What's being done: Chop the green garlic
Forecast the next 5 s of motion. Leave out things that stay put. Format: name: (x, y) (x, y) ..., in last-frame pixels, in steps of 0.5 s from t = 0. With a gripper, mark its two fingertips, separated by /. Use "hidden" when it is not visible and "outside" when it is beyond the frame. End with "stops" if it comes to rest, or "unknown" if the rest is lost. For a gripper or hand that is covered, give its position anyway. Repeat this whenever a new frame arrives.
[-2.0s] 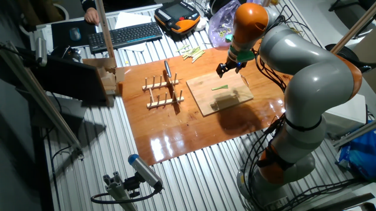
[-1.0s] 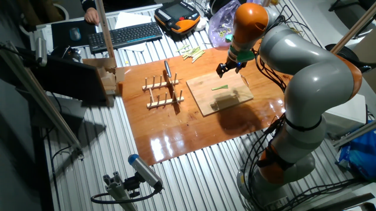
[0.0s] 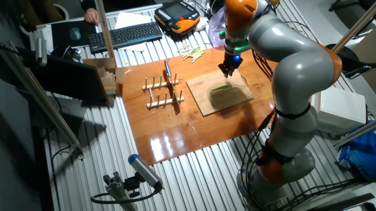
gripper: (225, 77)/(229, 75) (227, 76)/(227, 76) (227, 76)/(227, 76) (226, 76)/(226, 76) (225, 76)/(225, 76) (215, 66)/(215, 66) (206, 72)/(206, 72) (196, 75)/(196, 75) (187, 77)/(187, 77) (177, 80)/(177, 80) (168, 80)/(173, 79)

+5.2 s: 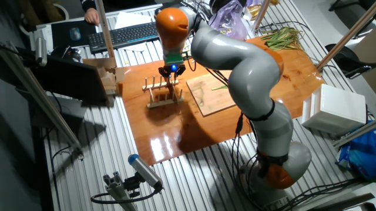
kitchen knife with steel handle: (172, 84) (172, 84) (172, 84) (172, 84) (172, 84) (173, 83) (176, 80) (183, 77) (190, 75) stops
gripper: (169, 79)/(174, 79) (165, 81)/(174, 80) (166, 83)/(174, 82) (168, 85)/(176, 83) (173, 86)/(175, 85) (173, 84)/(173, 84) (176, 80)/(177, 80) (183, 77)/(183, 76) (190, 76)/(190, 76) stops

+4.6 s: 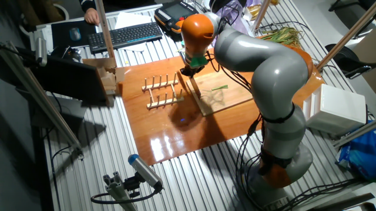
kitchen knife with steel handle: (191, 76) (192, 76) (192, 75) (199, 76) (209, 76) (218, 74) (215, 73) (213, 77) (216, 77) stops
gripper: (191, 77)/(191, 77) (191, 77)/(191, 77) (191, 77)/(191, 77) (199, 75)/(199, 75) (207, 77)/(208, 77) (216, 75)/(217, 75) (215, 74)/(215, 74) (212, 78)/(213, 78) (215, 78)/(215, 78) stops

